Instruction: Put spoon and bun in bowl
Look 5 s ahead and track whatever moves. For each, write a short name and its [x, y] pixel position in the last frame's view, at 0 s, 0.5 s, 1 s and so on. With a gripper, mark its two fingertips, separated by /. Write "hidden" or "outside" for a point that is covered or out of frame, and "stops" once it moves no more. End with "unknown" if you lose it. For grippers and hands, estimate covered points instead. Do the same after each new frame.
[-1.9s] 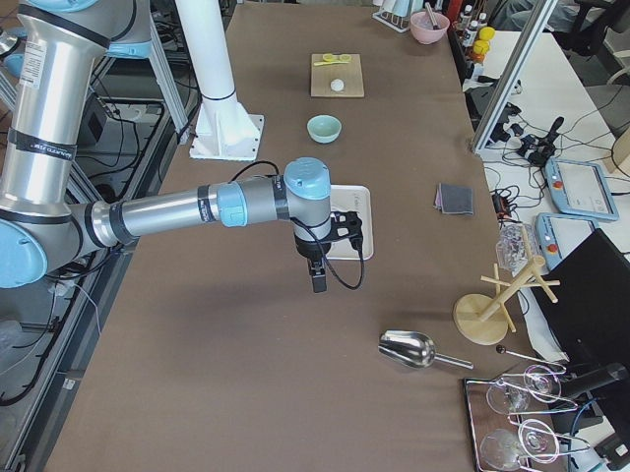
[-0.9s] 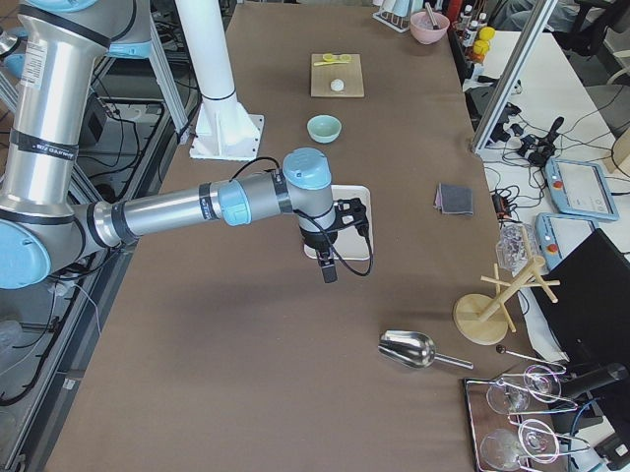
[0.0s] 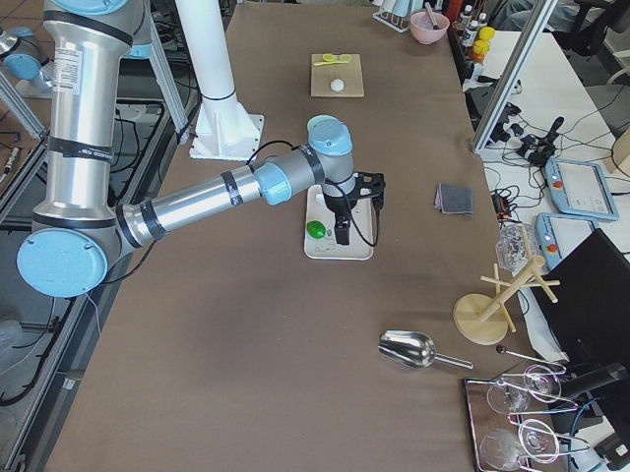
white spoon: [332, 206] [332, 206] [332, 206] [332, 206] [332, 206] [332, 206] [334, 203] [337, 187] [337, 160] [338, 132] [333, 129]
robot's left gripper: outside/[372, 3] [378, 7]/[369, 13] stops
robot's right gripper: [347, 216]/[346, 244] [349, 196]/[342, 217] [342, 196]/[335, 212] [342, 204]/[336, 216] [342, 208]/[338, 217] [342, 208]/[338, 215] [342, 208]/[340, 211] [352, 188]/[350, 191] [356, 152]/[354, 155] [350, 131]/[347, 134] [339, 129]/[336, 131]

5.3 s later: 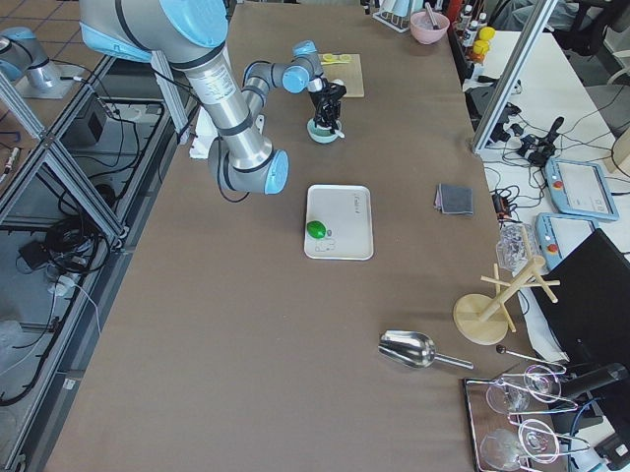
white bun: [337, 85] hidden hidden hidden [337, 85] [337, 85] [337, 85] [337, 85] [337, 86] [336, 93] [336, 101]
robot's left gripper: [377, 10]/[368, 16] [377, 11]/[368, 17] [377, 11]/[369, 17] [369, 26]/[364, 31] [358, 53]/[354, 61] [345, 76]/[339, 84] [341, 79]/[334, 89] [341, 80]/[334, 90] [340, 84]/[335, 91] [343, 92]/[341, 94] [341, 103]/[339, 104]
robot's right gripper: [336, 131]/[333, 134] [338, 131]/[333, 135] [353, 114]/[342, 127] [375, 134]/[369, 150] [378, 176]/[380, 198] [370, 217]/[378, 241] [366, 226]/[374, 252] stops

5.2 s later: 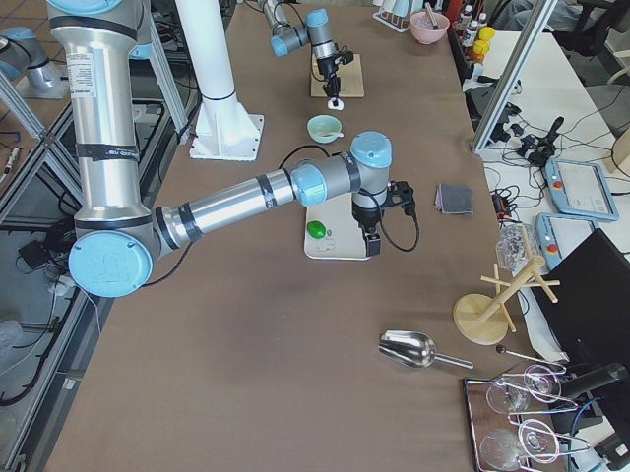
white bun: [336, 103] [328, 115] [322, 126] stops
robot's left gripper: [335, 109]/[333, 110] [320, 120]/[317, 122] [330, 113]/[323, 118] [339, 107]/[332, 113] [359, 83]/[352, 92] [379, 34]/[372, 45] [371, 1]/[366, 11] outside/[356, 1] outside outside outside
robot's right gripper: [362, 228]/[370, 254] [363, 227]/[370, 254] [363, 227]/[371, 254] [362, 229]/[369, 256] [349, 253]/[354, 282] [328, 279]/[330, 310] [317, 291]/[316, 323] stops

